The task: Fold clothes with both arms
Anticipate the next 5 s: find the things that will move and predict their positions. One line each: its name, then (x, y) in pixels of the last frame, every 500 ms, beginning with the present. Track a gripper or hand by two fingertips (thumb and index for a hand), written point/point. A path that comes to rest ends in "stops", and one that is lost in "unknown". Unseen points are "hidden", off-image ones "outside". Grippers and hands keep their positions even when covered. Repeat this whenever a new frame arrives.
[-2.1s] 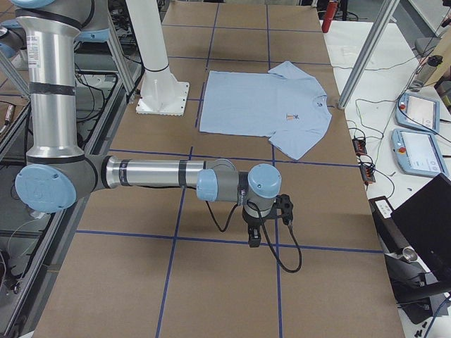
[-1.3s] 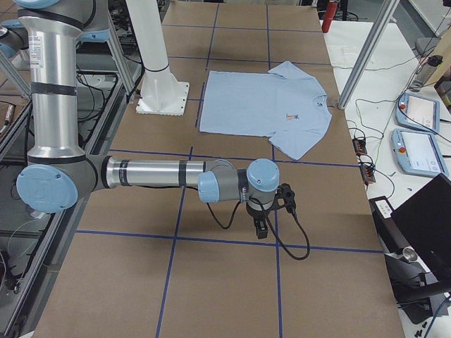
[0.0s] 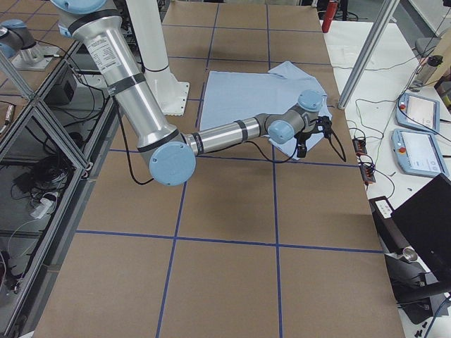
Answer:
robot's left gripper: outside/(251, 0) outside/(252, 1) outside/(251, 0) outside/(251, 0) outside/(250, 0) outside/(250, 0) outside/(250, 0) outside/(251, 0) outside/(262, 2) (280, 14)/(278, 17) (283, 37)/(283, 41)
robot's right gripper: (298, 138)/(300, 156) (299, 142)/(300, 159) (294, 151)/(295, 165) (293, 156)/(294, 163) (295, 158)/(295, 161) (297, 154)/(297, 155) (300, 123)/(300, 123) (298, 110)/(298, 111) (291, 91)/(290, 102) (276, 84)/(275, 100) (259, 87)/(259, 104)

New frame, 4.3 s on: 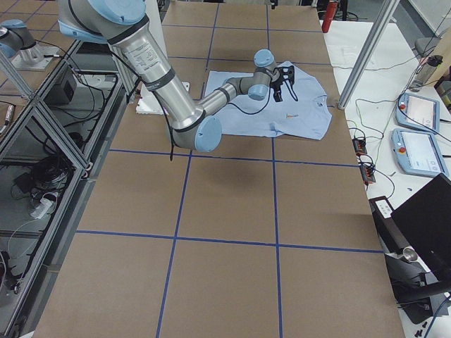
robot's left gripper: (276, 7)/(273, 10) (283, 29)/(282, 32) (284, 49)/(286, 54) (287, 57)/(288, 62) (286, 60)/(287, 64) (288, 64)/(288, 64) (288, 67)/(288, 67) (288, 77)/(288, 78) (288, 79)/(290, 81) (262, 76)/(266, 78) (245, 73)/(247, 73)
robot's right gripper: (282, 86)/(281, 101) (264, 85)/(264, 102) (257, 91)/(257, 108) (256, 92)/(255, 110) (256, 93)/(255, 111) (256, 94)/(255, 111) (256, 94)/(255, 111) (256, 96)/(255, 113) (256, 98)/(255, 115) (242, 104)/(238, 119) (214, 117)/(207, 130)

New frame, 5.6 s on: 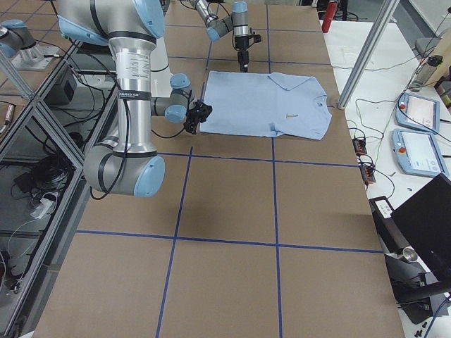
robot's left gripper: (243, 72)/(246, 73) (243, 72)/(246, 73) (242, 73)/(245, 73) (242, 73)/(245, 74) (242, 72)/(245, 73) (231, 71)/(234, 72) (214, 67)/(216, 73) (212, 65)/(215, 72) (212, 65)/(215, 72) (212, 68)/(214, 73) (212, 70)/(213, 73)
robot's right gripper: (204, 122)/(195, 134) (205, 124)/(196, 135) (204, 125)/(196, 135) (204, 127)/(198, 135) (201, 130)/(201, 130) (202, 126)/(202, 126) stops

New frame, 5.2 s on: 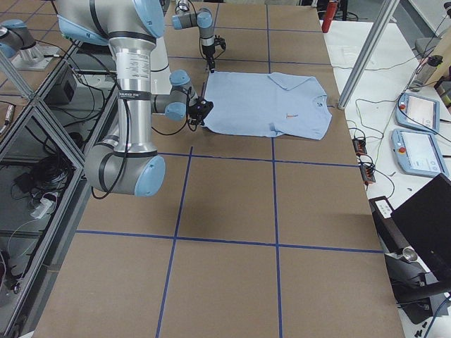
light blue T-shirt: (266, 105) (266, 105) (262, 104) (256, 102) (251, 100) (264, 102) (272, 103) (274, 103) (276, 103) stops
robot's left gripper: (212, 70)/(213, 73) (212, 71)/(213, 73) (211, 71)/(211, 71) (206, 62)/(206, 62) (201, 52)/(201, 52) (233, 55)/(233, 55) (263, 58)/(263, 58) (282, 61)/(282, 61) (289, 65)/(289, 65) stops
robot's right gripper: (203, 125)/(203, 125) (204, 125)/(204, 125) (204, 125)/(204, 125) (200, 122)/(200, 122) (202, 114)/(202, 114) (238, 119)/(238, 119) (278, 124)/(278, 124) (295, 125)/(295, 125) (299, 127)/(299, 127) (300, 127)/(300, 127) (300, 120)/(299, 124)

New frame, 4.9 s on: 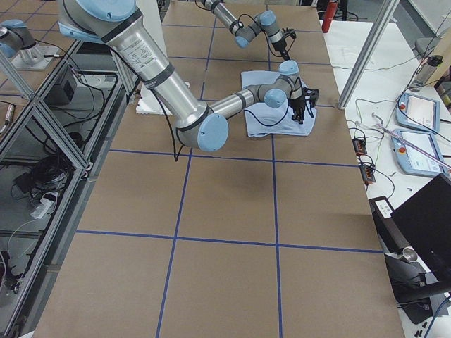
light blue T-shirt: (278, 104) (278, 104) (278, 104) (278, 104) (278, 104) (276, 104) (270, 106) (254, 110) (231, 116) (221, 119) (221, 119)
long metal grabber stick: (415, 148) (413, 146) (412, 140) (411, 125) (407, 120) stops
human hand: outside outside outside (448, 141)/(447, 146) (441, 140)/(438, 140) (432, 139)/(428, 134) outside outside outside outside outside
robot's left gripper: (289, 64)/(291, 67) (288, 61)/(290, 64) (287, 60)/(290, 63) (287, 60)/(289, 63) (287, 60)/(289, 63) (287, 60)/(289, 63) (287, 60)/(289, 63) (278, 63)/(281, 65) (263, 65)/(265, 66) (245, 68)/(248, 69) (231, 73)/(235, 76)
robot's right gripper: (302, 121)/(301, 125) (282, 124)/(279, 130) (263, 125)/(258, 133) (255, 128)/(250, 137) (253, 131)/(248, 138) (251, 133)/(251, 134) (244, 127)/(244, 128) (205, 118)/(205, 118) (175, 115)/(174, 115) (178, 114)/(174, 120) (213, 108)/(204, 122)

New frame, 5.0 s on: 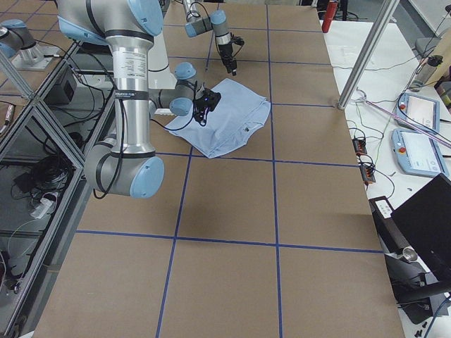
light blue T-shirt: (221, 119) (221, 119) (221, 119) (221, 119) (221, 119) (230, 115) (242, 109) (251, 106) (255, 107) stops
robot's left gripper: (230, 74)/(235, 76) (227, 75)/(232, 78) (225, 77)/(229, 81) (224, 79)/(228, 82) (226, 81)/(226, 81) (229, 77)/(229, 77) (256, 69)/(256, 69) (284, 77)/(284, 77) (295, 81)/(295, 82) (291, 78)/(295, 79) (287, 75)/(291, 76)
robot's right gripper: (214, 108)/(205, 122) (223, 108)/(214, 122) (223, 106)/(215, 121) (223, 106)/(215, 120) (224, 106)/(215, 120) (224, 106)/(215, 120) (224, 106)/(215, 120) (225, 106)/(216, 120) (226, 104)/(218, 119) (228, 103)/(220, 117) (225, 109)/(215, 122)

